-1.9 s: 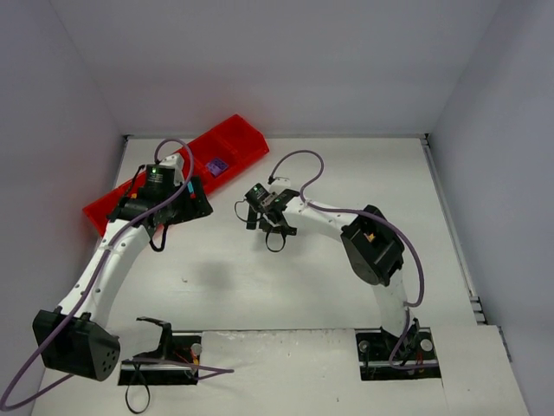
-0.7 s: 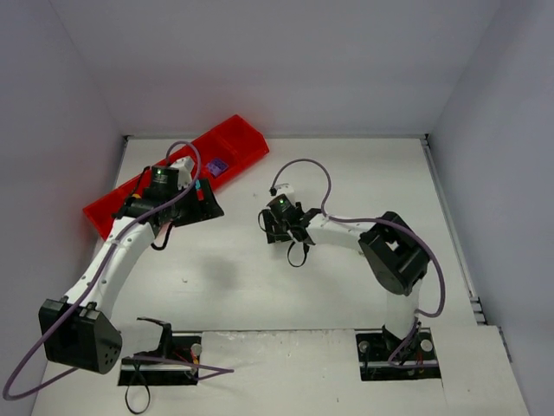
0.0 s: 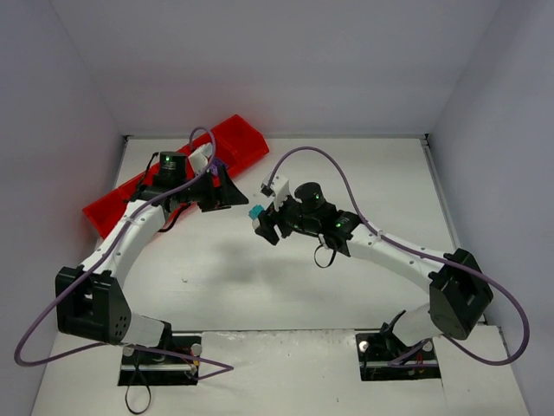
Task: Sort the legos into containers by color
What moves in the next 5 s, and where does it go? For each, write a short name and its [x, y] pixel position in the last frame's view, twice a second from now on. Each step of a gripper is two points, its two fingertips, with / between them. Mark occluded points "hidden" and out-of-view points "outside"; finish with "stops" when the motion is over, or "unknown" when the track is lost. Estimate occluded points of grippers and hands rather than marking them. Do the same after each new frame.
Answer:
teal lego brick: [256, 211] [255, 213] [255, 214] [255, 214] [248, 208] [234, 197] [194, 175] [189, 181] [196, 184] hidden hidden
white lego brick: [257, 222] [257, 223] [257, 223] [257, 223] [260, 226] [264, 231] [265, 230] [266, 228] [264, 224] [261, 220] [260, 217]
robot's left gripper: [234, 205]/[247, 201] [249, 208]/[260, 205] [255, 211]/[261, 209] [257, 210]/[260, 209] [254, 207]/[257, 207] [234, 194]/[238, 193] [188, 166]/[194, 166] [176, 171]/[194, 168] [216, 184]/[234, 180] [249, 209]/[262, 206] [258, 216]/[267, 214]
robot's right gripper: [256, 230]/[267, 216] [255, 231]/[266, 216] [256, 231]/[266, 216] [257, 231]/[268, 216] [256, 229]/[266, 214] [262, 237]/[273, 222] [265, 238]/[276, 223] [266, 236]/[278, 222] [262, 229]/[273, 214] [260, 226]/[271, 211] [259, 225]/[270, 210]

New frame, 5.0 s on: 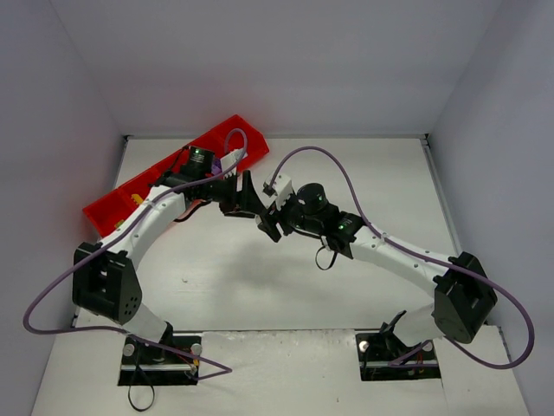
white lego brick: [260, 218] [261, 217] [261, 217] [261, 216] [262, 214] [262, 211] [262, 199] [251, 168] [237, 138] [240, 133] [244, 149]
long lime green lego brick: hidden hidden hidden [266, 220] [267, 218] [269, 220] [273, 226] [282, 229] [288, 227] [289, 231] [286, 226]
robot's left gripper: [258, 216]/[267, 214] [262, 215]/[266, 214] [262, 214]/[266, 214] [262, 215]/[266, 214] [263, 212]/[267, 211] [263, 211]/[266, 210] [263, 207]/[267, 206] [249, 170]/[253, 169] [235, 138]/[240, 137] [234, 131]/[244, 130] [230, 142]/[247, 141]
robot's right gripper: [259, 225]/[270, 210] [259, 225]/[271, 210] [259, 225]/[271, 210] [258, 226]/[274, 207] [259, 226]/[275, 208] [262, 224]/[274, 210] [266, 224]/[278, 211] [281, 236]/[294, 223] [285, 232]/[298, 220] [287, 236]/[300, 225] [283, 230]/[296, 218]

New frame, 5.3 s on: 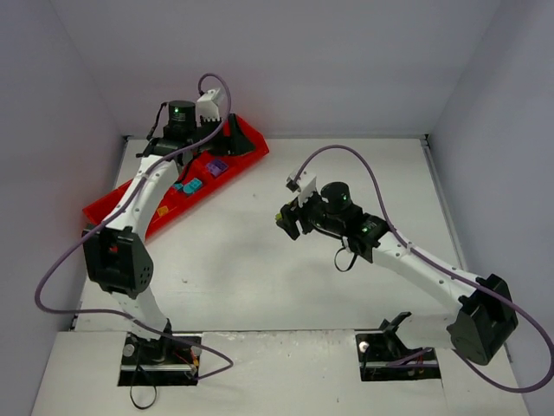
long lime green lego brick: [280, 217] [273, 217] [270, 216] [268, 215] [223, 201] [147, 203] [118, 213] [114, 224] [113, 229] stops
small lime green lego brick: hidden hidden hidden hidden [363, 248] [363, 248] [363, 248] [363, 248] [362, 247] [360, 245] [330, 234]
robot's left gripper: [241, 147]/[256, 147] [260, 205]/[273, 206] [264, 209]/[275, 210] [270, 217]/[273, 218] [241, 210]/[245, 209] [139, 200]/[145, 197] [111, 215]/[116, 211] [111, 216]/[126, 205] [184, 194]/[203, 188] [196, 214]/[215, 208] [199, 214]/[217, 209]
robot's right gripper: [278, 221]/[290, 208] [269, 223]/[281, 209] [264, 224]/[275, 209] [263, 225]/[273, 210] [263, 224]/[280, 204] [278, 209]/[299, 197] [297, 201]/[319, 195] [346, 207]/[366, 214] [360, 232]/[378, 244] [360, 235]/[375, 248] [326, 225]/[337, 229]

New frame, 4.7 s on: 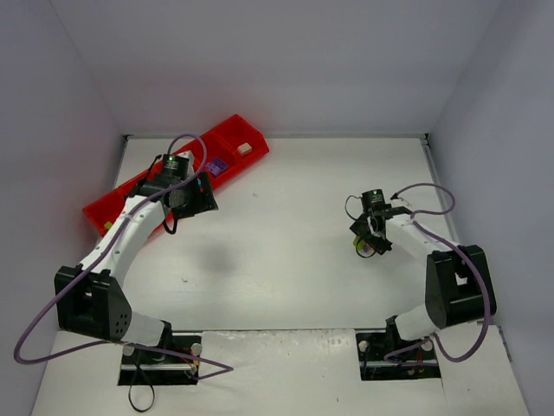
small lime green lego brick: [358, 243] [318, 231] [304, 235] [304, 235] [304, 235] [304, 237] hidden hidden hidden hidden hidden
yellow-orange lego brick: [370, 240] hidden [304, 224] [301, 224] hidden hidden hidden [272, 218] [267, 218] stops
purple lego piece: [365, 244] hidden [305, 230] [303, 230] hidden hidden hidden [276, 225] stops
robot's left gripper: [197, 214]/[216, 208] [199, 214]/[217, 209] [200, 217]/[218, 212] [203, 217]/[221, 212] [203, 218]/[221, 212] [204, 220]/[222, 214] [210, 220]/[228, 216] [238, 216]/[252, 212] [261, 218]/[275, 216] [266, 217]/[272, 216] [267, 217]/[271, 217]
robot's right gripper: [357, 236]/[371, 248] [313, 226]/[324, 228] [296, 230]/[315, 226] [297, 224]/[310, 223] [297, 232]/[308, 233] [298, 237]/[308, 238] [294, 236]/[301, 234] [276, 229]/[281, 223] [273, 234]/[278, 227] stops

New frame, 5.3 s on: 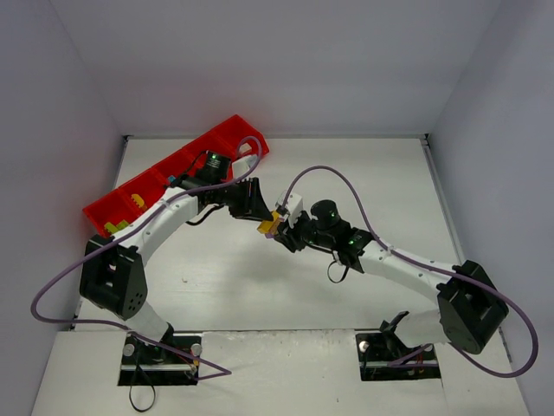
yellow-orange lego brick: [268, 223] [265, 219] [253, 209] [245, 206] [241, 207] [245, 210] [251, 214] [252, 216] [253, 217] [248, 213] [234, 207]
purple lego piece: [274, 229] [270, 225] [260, 214] [252, 211] [249, 211] [253, 215] [258, 219] [259, 221] [260, 222] [271, 237] [282, 246]
robot's left gripper: [267, 219]/[271, 218] [265, 219]/[270, 219] [250, 205]/[254, 205] [241, 200]/[245, 199] [239, 206]/[243, 205] [244, 207]/[248, 206] [251, 212]/[255, 211] [253, 213]/[256, 213] [253, 213]/[257, 212] [249, 214]/[253, 214] [234, 206]/[238, 205]
robot's right gripper: [275, 237]/[279, 230] [275, 237]/[279, 230] [281, 247]/[285, 241] [281, 251]/[285, 245] [272, 253]/[286, 236] [260, 234]/[275, 210] [253, 232]/[267, 206] [252, 234]/[266, 208] [253, 230]/[261, 213] [262, 240]/[271, 224] [279, 250]/[289, 236]

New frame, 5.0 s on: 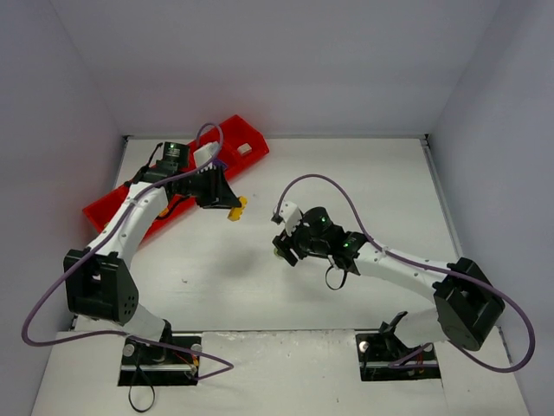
yellow-orange lego brick: [237, 209] [188, 186] [171, 191] [157, 196] [157, 196] hidden [157, 196] stops
purple lego piece: [281, 247] [287, 237] [292, 233] [292, 229] [272, 222] [247, 192] [226, 170] [215, 162] stops
robot's left gripper: [235, 206]/[239, 205] [184, 184]/[190, 183] [143, 191]/[148, 188] [137, 193]/[153, 184] [200, 184]/[216, 178] [195, 191]/[214, 186] [163, 227]/[183, 217] [163, 241]/[183, 231] [164, 246]/[184, 236] [193, 235]/[213, 231] [259, 228]/[278, 234]
robot's right gripper: [279, 251]/[289, 236] [284, 239]/[295, 226] [290, 232]/[302, 219] [287, 232]/[299, 219] [269, 227]/[278, 212] [247, 205]/[256, 190] [213, 162]/[224, 149] [208, 161]/[218, 149] [204, 157]/[222, 139] [257, 143]/[282, 134] [331, 161]/[360, 162]

